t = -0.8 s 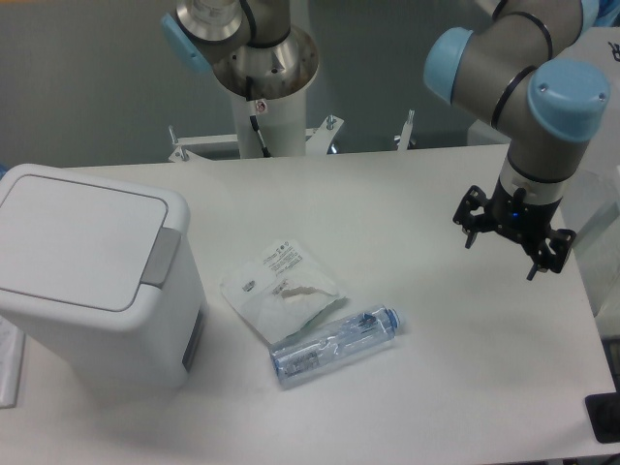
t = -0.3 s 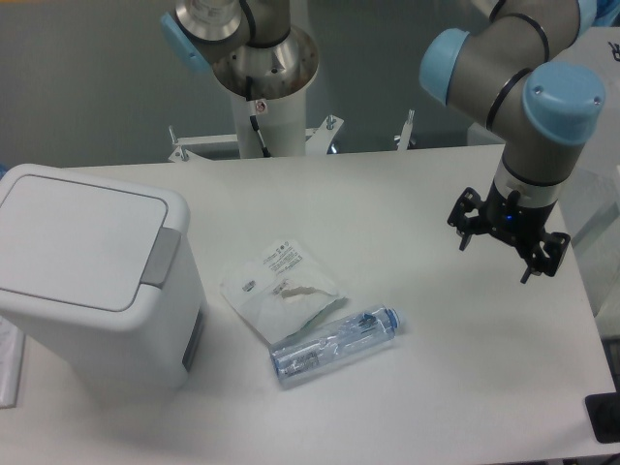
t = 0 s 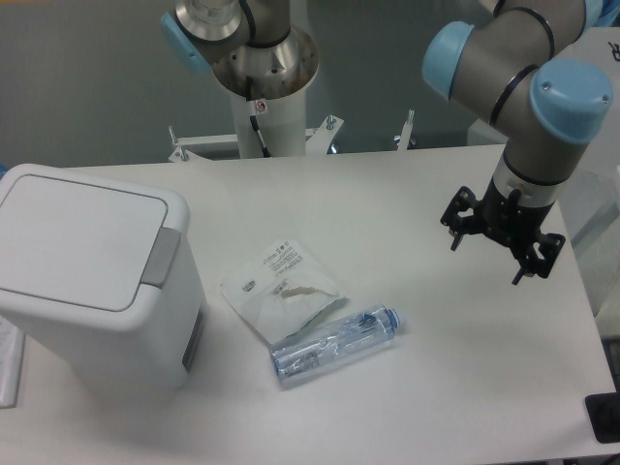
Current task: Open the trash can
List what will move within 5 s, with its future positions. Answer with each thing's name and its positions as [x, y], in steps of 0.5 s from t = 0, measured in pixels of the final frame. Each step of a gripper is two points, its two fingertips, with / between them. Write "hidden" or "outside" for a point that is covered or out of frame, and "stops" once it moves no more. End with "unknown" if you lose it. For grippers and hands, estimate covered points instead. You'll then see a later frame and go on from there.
white trash can lid: [77, 241] [77, 241] [77, 241] [77, 241] [77, 241] [77, 241] [77, 241] [77, 241] [77, 241] [77, 241] [63, 233]
gripper: [515, 276]/[458, 245] [479, 298]/[418, 271] [432, 317]/[371, 289] [358, 330]/[293, 302] [345, 335]/[281, 304] [279, 289]/[215, 256] [240, 294]/[178, 259] [231, 297]/[169, 261] [226, 297]/[164, 262] [227, 301]/[166, 266] [228, 302]/[167, 267]

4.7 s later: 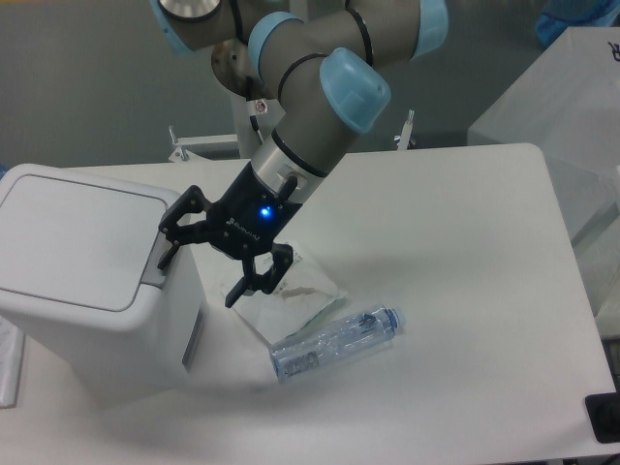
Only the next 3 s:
white trash can lid: [77, 241] [52, 227] [26, 213] [12, 205] stops
gripper: [227, 301]/[166, 266] [228, 303]/[167, 268] [228, 303]/[167, 268] [243, 301]/[181, 266] [339, 314]/[269, 284] [446, 340]/[374, 330] [470, 344]/[406, 328]

